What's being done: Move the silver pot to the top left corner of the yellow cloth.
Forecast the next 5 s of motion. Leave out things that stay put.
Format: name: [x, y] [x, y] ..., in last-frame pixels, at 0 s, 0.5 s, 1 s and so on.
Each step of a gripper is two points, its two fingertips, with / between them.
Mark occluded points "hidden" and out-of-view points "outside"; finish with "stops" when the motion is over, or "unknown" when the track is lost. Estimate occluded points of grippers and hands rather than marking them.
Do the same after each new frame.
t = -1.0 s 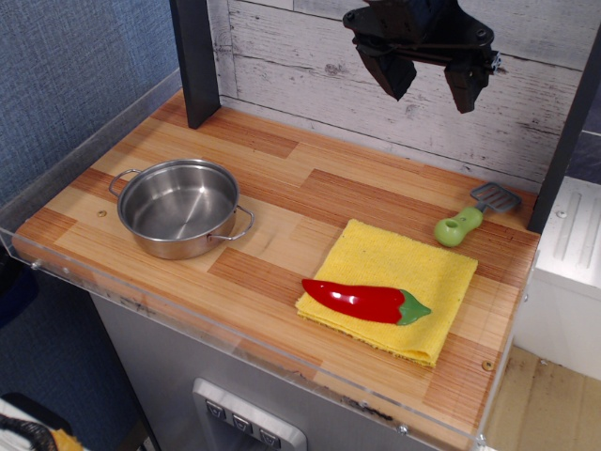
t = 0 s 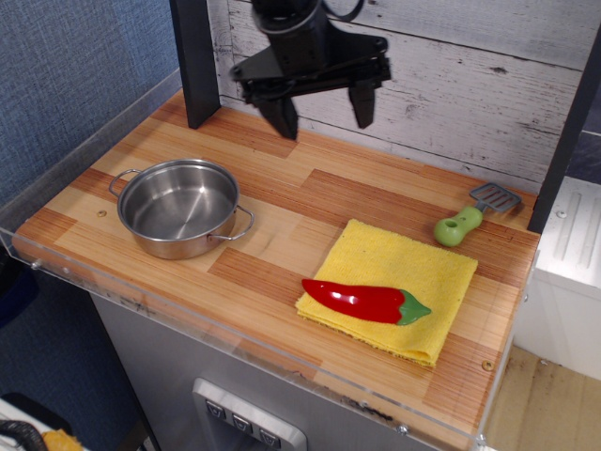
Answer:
silver pot: [179, 209] [179, 209] [179, 209] [174, 209] [166, 210] [161, 212] [144, 212] [199, 149] [254, 86] [300, 114] [319, 163]
black robot gripper: [292, 139]/[363, 128] [242, 160]/[312, 144] [202, 184]/[268, 170] [202, 207]/[254, 198] [208, 224]/[237, 219] [210, 220]/[229, 217] [187, 202]/[204, 201] [241, 141]/[257, 142] [295, 81]/[311, 83] [341, 113]/[356, 119] [360, 164]/[375, 171]

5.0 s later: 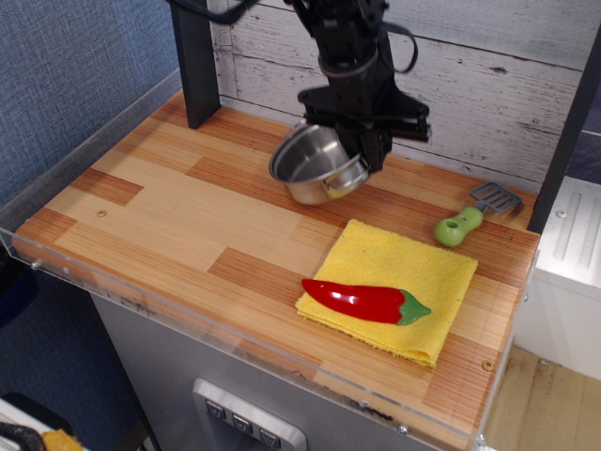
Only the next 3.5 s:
silver pot: [319, 163] [328, 168] [333, 170] [322, 186] stops
black robot gripper: [360, 164]/[375, 171] [368, 177]/[383, 184] [372, 185]/[388, 193] [354, 210]/[388, 219] [339, 210]/[400, 222] [339, 159]/[402, 168] [316, 98]/[386, 104] [312, 95]/[381, 101]

